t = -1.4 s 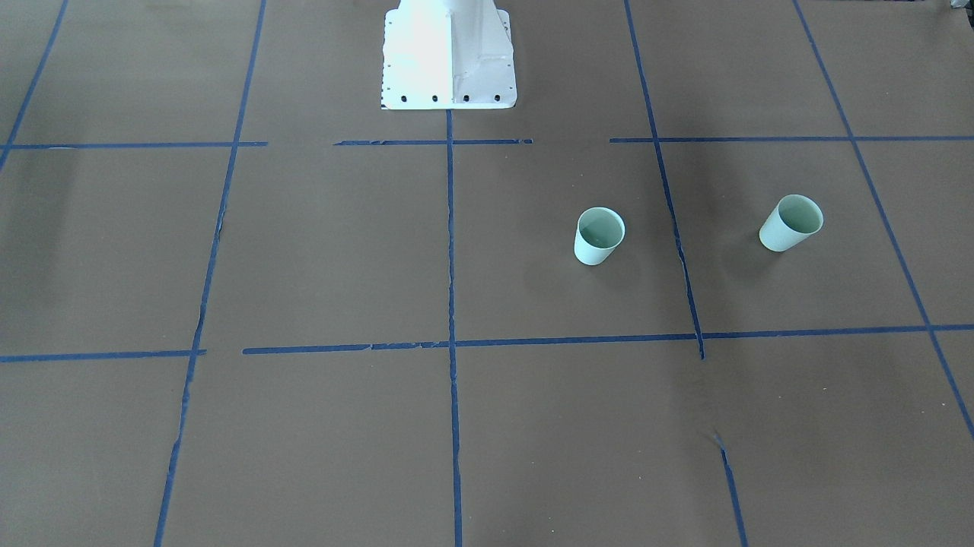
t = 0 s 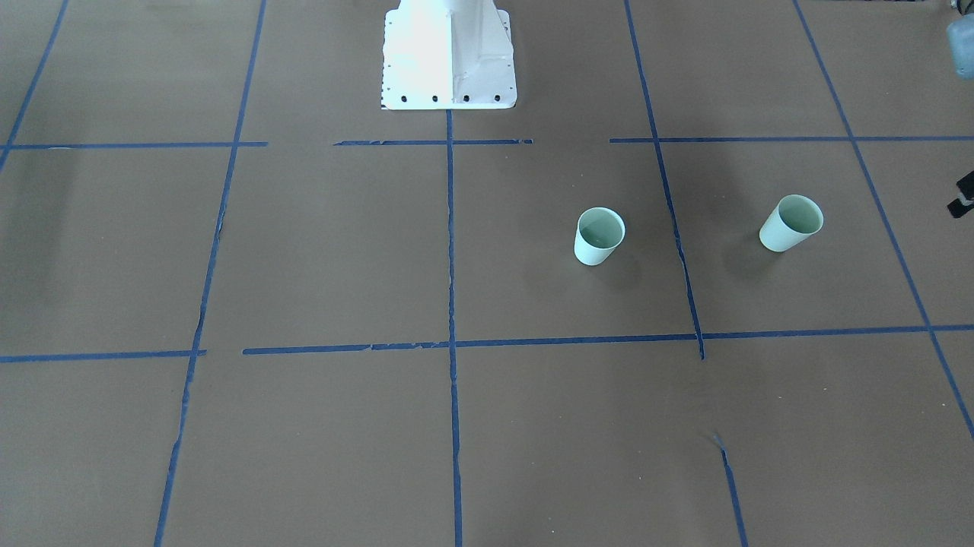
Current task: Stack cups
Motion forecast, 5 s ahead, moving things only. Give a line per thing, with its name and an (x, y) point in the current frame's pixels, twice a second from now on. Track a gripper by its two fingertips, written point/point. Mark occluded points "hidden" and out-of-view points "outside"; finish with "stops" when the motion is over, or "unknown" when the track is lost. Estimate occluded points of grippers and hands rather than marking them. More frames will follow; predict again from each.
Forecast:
mint green cup: (790, 223) (790, 223) (789, 223) (784, 215) (778, 208) (766, 201) (709, 194) (658, 190) (625, 198) (611, 206) (611, 215)
robot's left gripper: outside/(952, 214) (895, 209)/(848, 212) (847, 213)/(804, 217) (828, 215)/(787, 217) (804, 219)/(793, 220) (788, 197)/(787, 197) (761, 181)/(759, 181) (658, 187)/(656, 187) (628, 193)/(626, 194) (627, 203)/(625, 204) (627, 204)/(625, 205)

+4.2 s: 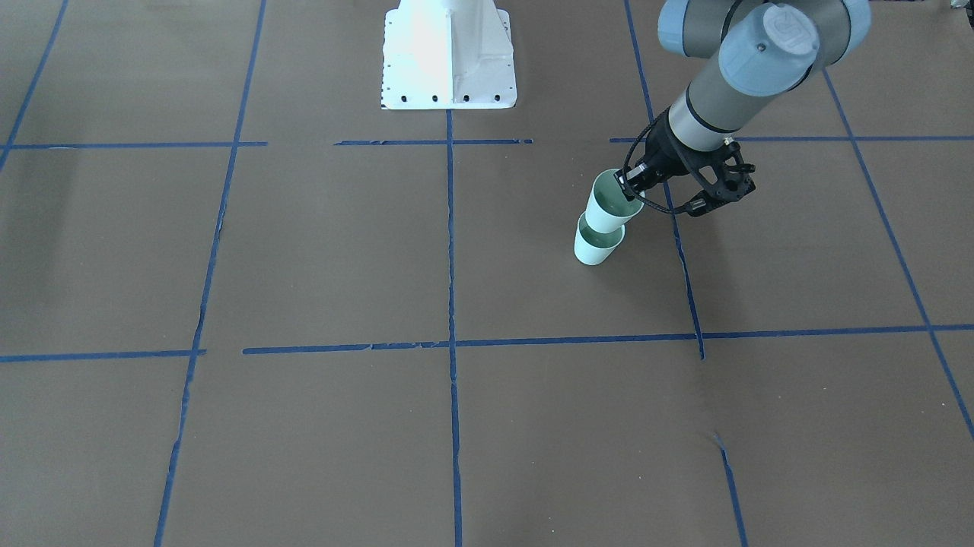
mint green cup: (612, 201) (611, 209) (610, 218) (603, 227) stops
robot's left gripper: (626, 198)/(625, 198) (627, 204)/(625, 204) (631, 203)/(622, 207) (651, 192)/(609, 209) (723, 215)/(670, 224) (902, 252)/(842, 259) outside outside outside outside outside

